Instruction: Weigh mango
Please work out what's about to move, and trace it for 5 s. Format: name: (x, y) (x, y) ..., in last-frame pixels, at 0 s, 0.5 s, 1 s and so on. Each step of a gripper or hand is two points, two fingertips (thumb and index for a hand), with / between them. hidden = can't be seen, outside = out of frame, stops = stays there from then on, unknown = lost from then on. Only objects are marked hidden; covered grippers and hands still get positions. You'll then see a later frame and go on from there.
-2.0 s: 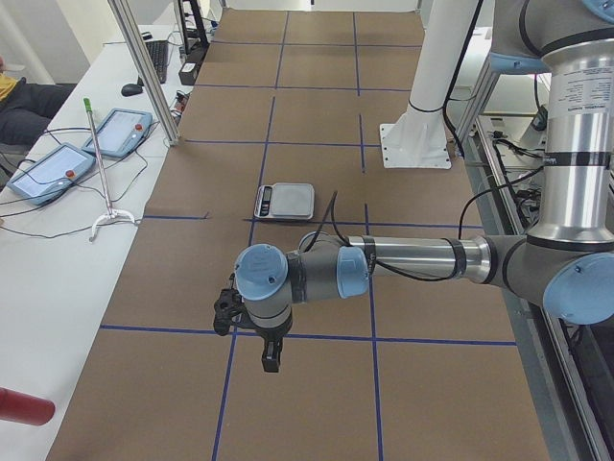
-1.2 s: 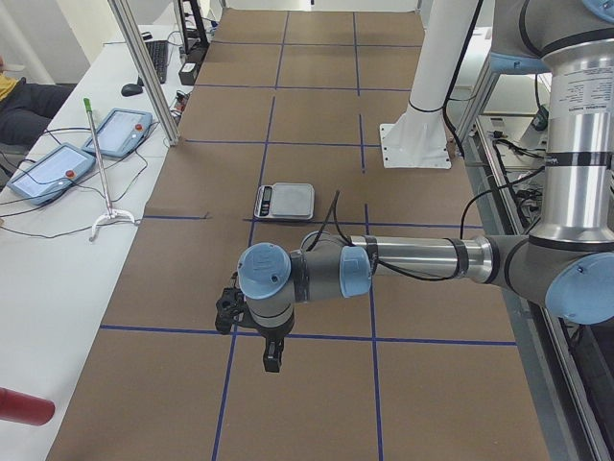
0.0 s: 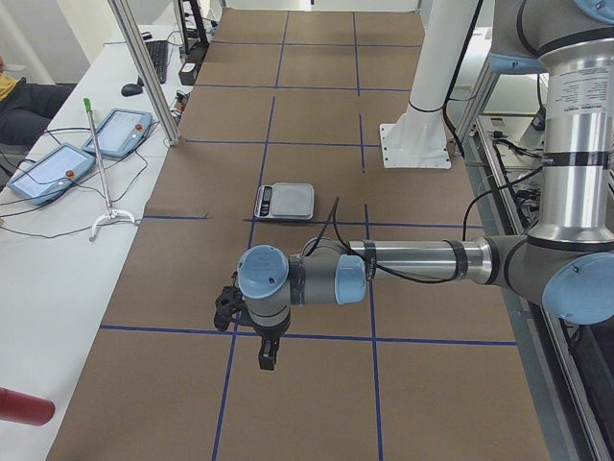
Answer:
yellow mango: hidden hidden (289, 279) (289, 278) (289, 277) (286, 236) (285, 202) (288, 197) (290, 194) hidden hidden
black robot gripper: (267, 369)/(272, 333) (274, 331)/(278, 303) (282, 294)/(284, 273) (283, 291)/(285, 271) (285, 289)/(287, 270) (281, 247)/(284, 230) (279, 211)/(282, 196) (285, 206)/(287, 190) (285, 206)/(287, 190) (278, 214)/(280, 196) (271, 222)/(274, 201)

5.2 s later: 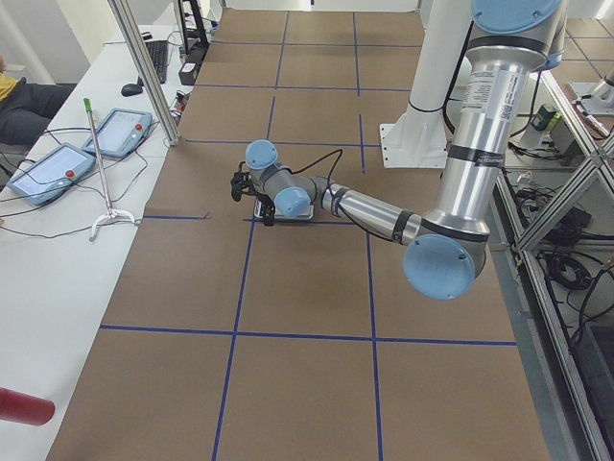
black robot gripper: (269, 225)/(272, 204) (267, 285)/(271, 258) (266, 344)/(271, 312) (264, 363)/(269, 328) (261, 362)/(266, 326) (258, 361)/(263, 324) (254, 356)/(260, 319) (252, 353)/(258, 315) stops
human hand on the left: outside outside outside outside outside outside outside outside outside (21, 83)/(27, 86) (53, 103)/(59, 109)
human hand on the right: outside outside outside outside outside outside outside outside outside (18, 79)/(25, 82) (47, 99)/(56, 101)

